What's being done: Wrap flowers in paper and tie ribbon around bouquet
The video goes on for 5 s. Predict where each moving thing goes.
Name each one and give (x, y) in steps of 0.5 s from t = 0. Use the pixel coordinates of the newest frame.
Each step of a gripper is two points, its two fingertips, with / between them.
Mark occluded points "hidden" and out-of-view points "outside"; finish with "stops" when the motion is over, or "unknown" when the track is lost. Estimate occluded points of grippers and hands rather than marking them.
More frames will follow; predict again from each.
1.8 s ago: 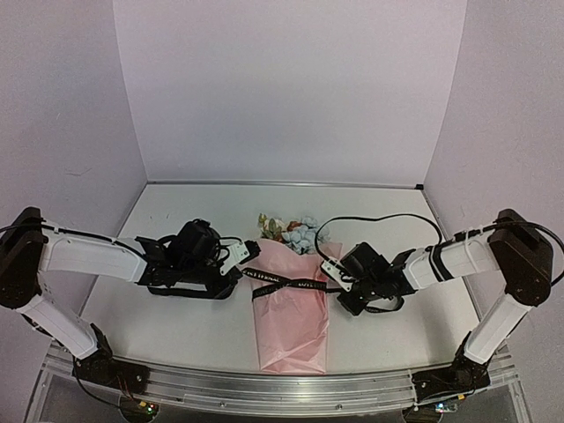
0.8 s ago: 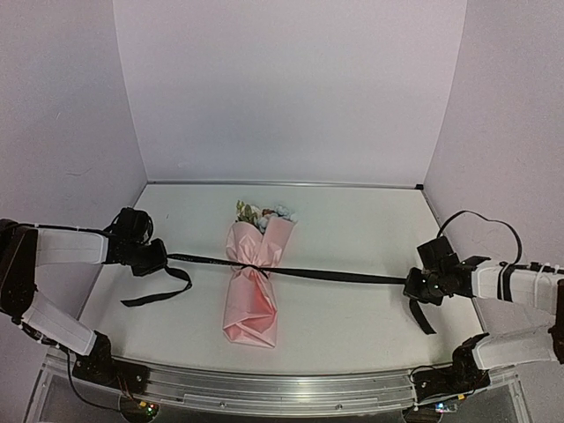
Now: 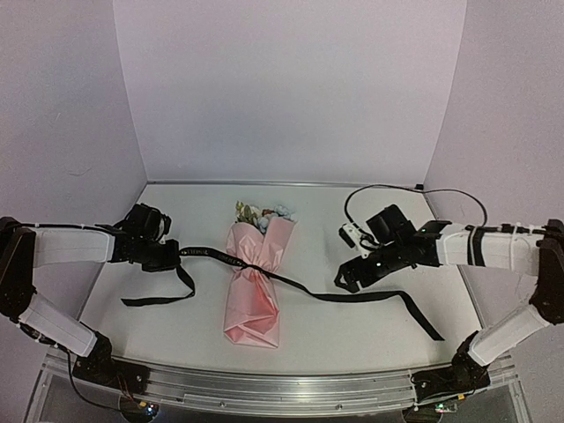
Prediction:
bouquet in pink paper: (256, 277) (256, 277) (264, 278) (287, 280) (282, 296) (293, 301) (293, 303) stops
black printed ribbon: (274, 277) (274, 277) (277, 277) (284, 277) (280, 293) (290, 299) (295, 301) (302, 303) (314, 307) (323, 314) (328, 320)
left gripper: (181, 252)/(180, 257) (181, 252)/(180, 257) (183, 254)/(183, 259) (190, 260)/(189, 265) (183, 271)/(182, 276) (198, 281)/(197, 286) (195, 275)/(194, 279) (221, 272)/(217, 281) (269, 275)/(261, 290) (298, 298)/(292, 309) (303, 314)/(300, 322)
right gripper: (336, 281)/(353, 292) (292, 283)/(303, 292) (296, 279)/(301, 287) (332, 279)/(335, 285) (331, 299)/(333, 305) (341, 312)/(344, 317) (327, 316)/(329, 323) (320, 309)/(323, 319) (326, 297)/(331, 311) (330, 295)/(341, 301) (294, 274)/(309, 287)

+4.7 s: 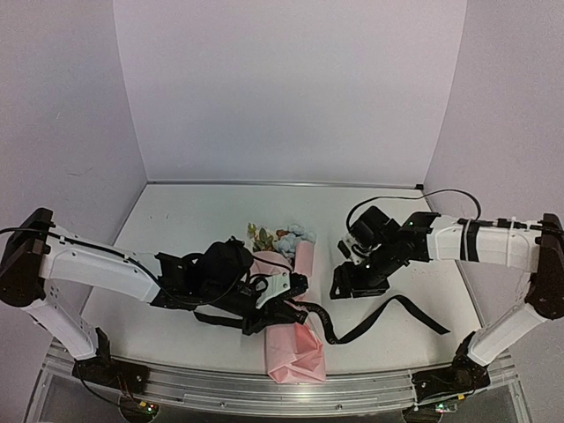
left gripper: (307, 313)/(303, 321) (303, 313)/(300, 321) (301, 314)/(298, 322) (289, 314)/(283, 328) (265, 312)/(254, 332) (236, 319)/(217, 328) (213, 323)/(194, 325) (208, 319)/(202, 321) (191, 296)/(186, 299) (187, 272)/(183, 281) (223, 278)/(217, 295)
right gripper: (332, 296)/(347, 296) (288, 278)/(305, 292) (280, 286)/(298, 301) (297, 297)/(309, 306) (321, 309)/(325, 313) (325, 311)/(330, 316) (329, 313)/(333, 317) (329, 313)/(333, 317) (329, 313)/(334, 318) (333, 312)/(337, 316) (322, 312)/(327, 317)

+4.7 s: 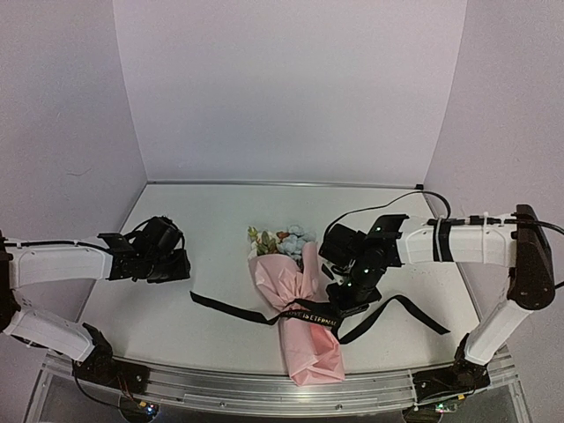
black printed ribbon: (318, 317) (316, 319) (315, 320) (315, 319) (319, 314) (327, 315) (328, 316) (326, 316) (303, 305) (295, 304) (295, 304)
left gripper: (189, 267)/(185, 278) (239, 284)/(233, 303) (282, 309)/(279, 323) (297, 314)/(294, 321) (300, 306)/(296, 312) (304, 306)/(301, 312) (308, 302)/(304, 308) (299, 285)/(300, 294) (272, 236)/(280, 253) (286, 236)/(290, 258) (303, 244)/(302, 267)
right gripper: (334, 311)/(338, 315) (316, 313)/(321, 317) (310, 314)/(315, 319) (319, 313)/(325, 317) (329, 308)/(334, 313) (358, 305)/(374, 303) (367, 303)/(386, 304) (377, 303)/(385, 304) (323, 249)/(328, 252) (308, 271)/(314, 274) (312, 268)/(317, 271)

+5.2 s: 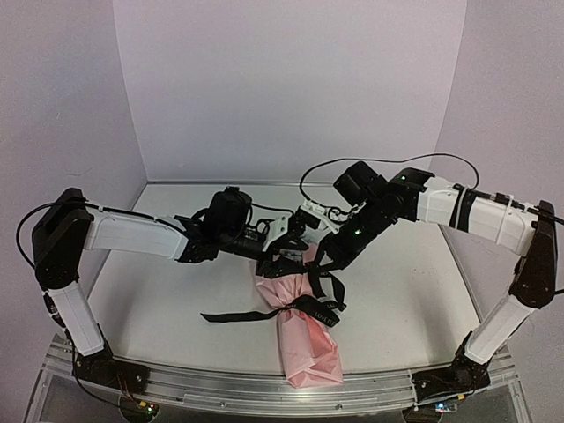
bouquet in pink paper: (299, 308) (299, 308) (299, 308) (298, 308) (292, 308) (279, 308) stops
black printed ribbon: (295, 304) (295, 302) (296, 300) (296, 300) (290, 300) (277, 300) stops
left gripper: (308, 247)/(306, 270) (311, 247)/(309, 259) (311, 243)/(309, 249) (308, 237)/(306, 242) (303, 235)/(301, 240) (292, 232)/(290, 237) (290, 236)/(288, 241) (289, 236)/(287, 241) (288, 238)/(286, 243) (285, 237)/(283, 242) (268, 245)/(264, 251)
right gripper: (313, 267)/(318, 271) (319, 264)/(326, 270) (329, 281)/(335, 289) (332, 315)/(339, 325) (319, 319)/(330, 334) (311, 312)/(323, 331) (315, 312)/(323, 322) (315, 314)/(322, 324) (311, 310)/(319, 321) (315, 315)/(321, 324) (325, 312)/(328, 317)

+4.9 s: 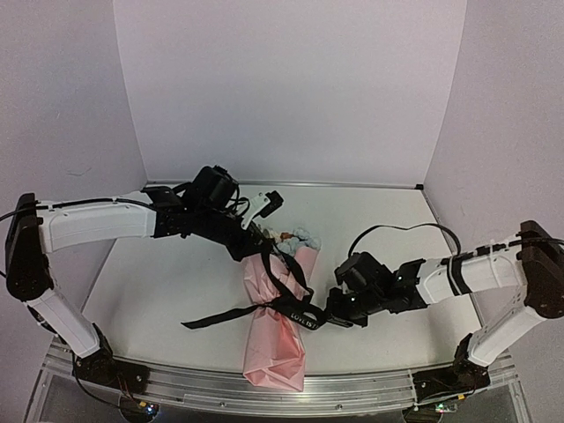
black printed ribbon: (273, 300) (266, 298) (261, 300) (272, 305) (275, 307) (280, 308) (279, 309) stops
left gripper: (271, 242)/(268, 248) (244, 262)/(238, 270) (250, 271)/(244, 279) (300, 286)/(298, 292) (315, 299)/(313, 306) (317, 320)/(312, 331) (273, 284)/(274, 296) (273, 268)/(280, 282) (281, 265)/(285, 276) (278, 268)/(279, 278) (276, 269)/(276, 278)
right gripper: (325, 315)/(328, 320) (323, 293)/(326, 298) (312, 276)/(317, 281) (310, 270)/(315, 274) (312, 267)/(317, 271) (317, 269)/(322, 272) (311, 282)/(316, 286) (296, 275)/(301, 280) (289, 271)/(294, 277) (283, 271)/(287, 276) (278, 272)/(282, 277)

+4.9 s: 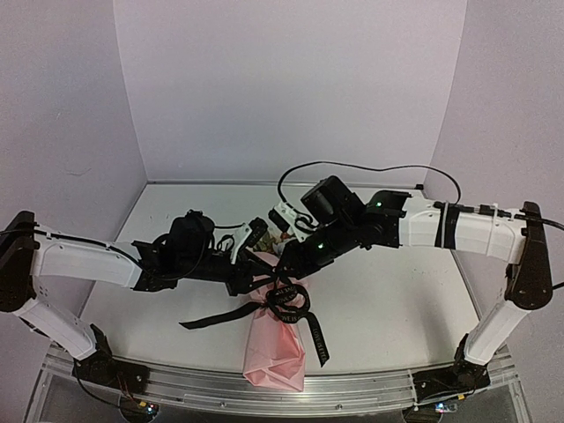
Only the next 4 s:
left gripper: (275, 270)/(275, 278) (279, 268)/(279, 274) (280, 261)/(278, 265) (272, 260)/(270, 265) (268, 262)/(266, 267) (267, 263)/(265, 268) (266, 263)/(265, 269) (262, 264)/(260, 269) (250, 262)/(249, 267)
right gripper: (278, 271)/(282, 276) (278, 275)/(283, 280) (281, 282)/(293, 297) (271, 303)/(281, 318) (267, 303)/(274, 315) (265, 304)/(272, 314) (264, 305)/(269, 312) (272, 306)/(277, 312) (288, 308)/(292, 314)

